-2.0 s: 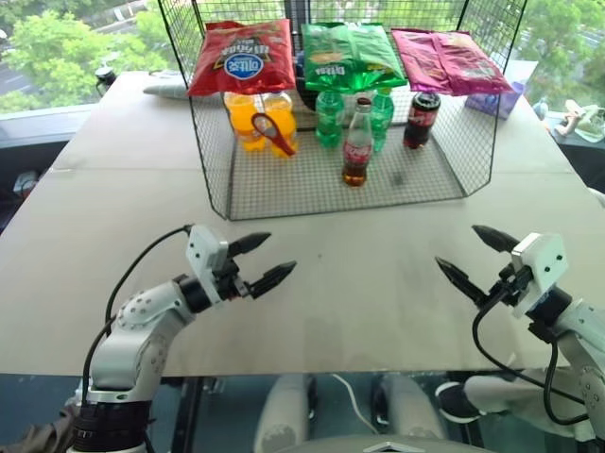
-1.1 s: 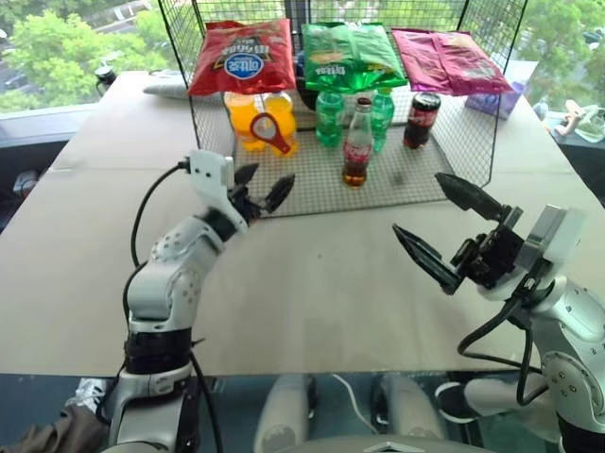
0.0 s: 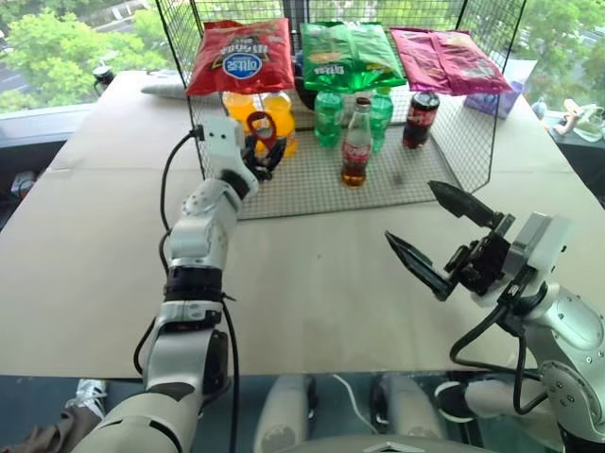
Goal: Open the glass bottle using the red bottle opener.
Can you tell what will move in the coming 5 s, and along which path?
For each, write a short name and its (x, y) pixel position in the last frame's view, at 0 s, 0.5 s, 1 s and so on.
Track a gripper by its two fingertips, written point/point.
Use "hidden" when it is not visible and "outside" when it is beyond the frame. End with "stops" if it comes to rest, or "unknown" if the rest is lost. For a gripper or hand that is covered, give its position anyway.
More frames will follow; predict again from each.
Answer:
red bottle opener: (266, 132) (269, 130) (295, 152) (318, 194) (328, 202) (332, 201) (334, 200) (337, 200) (366, 198) (407, 189) (418, 189)
left gripper: (255, 135)/(286, 138) (263, 140)/(274, 141) (289, 162)/(298, 166) (309, 201)/(315, 207) (319, 209)/(325, 215) (322, 208)/(329, 214) (324, 206)/(331, 211) (324, 204)/(330, 210) (317, 190)/(329, 204) (325, 155)/(353, 175) (348, 142)/(375, 162)
right gripper: (428, 181)/(385, 230) (428, 180)/(384, 227) (412, 210)/(374, 246) (364, 224)/(344, 250) (346, 221)/(329, 237) (346, 222)/(327, 234) (343, 222)/(327, 231) (339, 223)/(331, 228) (364, 220)/(357, 224) (400, 210)/(393, 213) (409, 210)/(402, 212)

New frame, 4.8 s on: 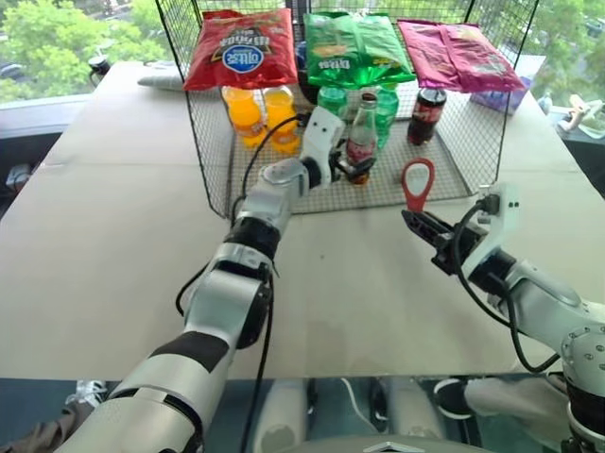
red bottle opener: (417, 189) (419, 189) (422, 189) (421, 193) (410, 197) (395, 198) (388, 203) (392, 200) (381, 197) (369, 192) (363, 190)
glass cola bottle: (361, 143) (359, 150) (357, 157) (345, 186) (329, 223) stops
red metal bottle cap: (369, 97) (362, 103) (356, 110) (343, 139) (329, 182) stops
left gripper: (348, 141)/(375, 160) (348, 144)/(374, 164) (348, 146)/(372, 168) (338, 171)/(360, 194) (323, 207)/(343, 234) (324, 208)/(344, 238) (328, 203)/(346, 234) (327, 199)/(347, 224) stops
right gripper: (408, 210)/(401, 211) (411, 210)/(403, 212) (413, 210)/(405, 212) (413, 214)/(405, 216) (405, 217)/(397, 220) (394, 218)/(386, 220) (388, 222)/(380, 225) (392, 218)/(385, 221) (385, 214)/(377, 219) (380, 202)/(373, 210) (378, 191)/(374, 201)

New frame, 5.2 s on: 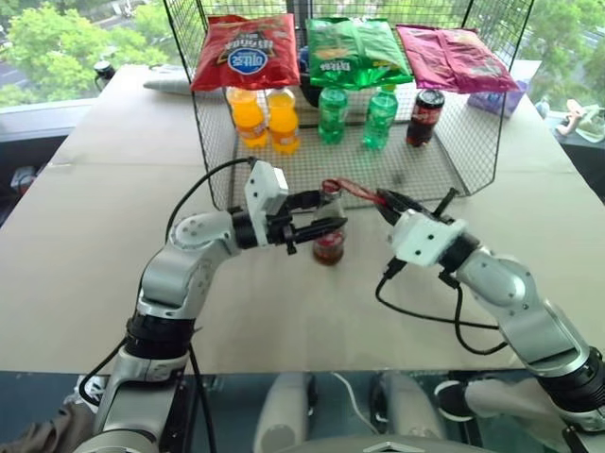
red bottle opener: (360, 192) (347, 188) (351, 186) (365, 173) (388, 155) (378, 167) (372, 171) (370, 172) (372, 168) (376, 152) (381, 137)
glass cola bottle: (329, 226) (329, 226) (329, 226) (338, 215) (350, 204) stops
red metal bottle cap: (330, 186) (330, 186) (331, 185) (342, 173) (359, 163) (363, 160) (357, 164) (355, 165) (354, 173) (347, 212) (341, 252)
left gripper: (327, 196)/(347, 220) (327, 196)/(346, 221) (329, 195)/(348, 219) (340, 184)/(357, 208) (353, 175)/(369, 196) (359, 172)/(371, 191) (353, 175)/(366, 194) stops
right gripper: (377, 189)/(373, 199) (365, 183)/(362, 193) (369, 180)/(366, 192) (385, 170)/(379, 182) (406, 154)/(398, 164) (397, 165)/(390, 176) (391, 170)/(384, 180) (390, 169)/(383, 181) (392, 165)/(386, 177) (397, 151)/(391, 163) (403, 138)/(396, 149)

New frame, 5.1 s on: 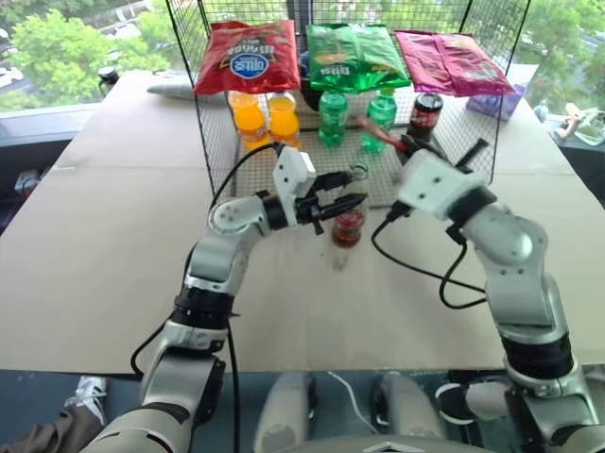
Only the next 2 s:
red bottle opener: (382, 134) (401, 200) (398, 245) stops
red metal bottle cap: (339, 260) (335, 284) (328, 294) (325, 294) (322, 294)
left gripper: (354, 176)/(368, 195) (353, 176)/(367, 196) (341, 183)/(356, 206) (314, 201)/(331, 230) (286, 218)/(305, 255)
right gripper: (404, 135)/(397, 146) (401, 209)/(391, 216) (400, 254)/(384, 260) (431, 247)/(405, 263) (461, 241)/(425, 266)

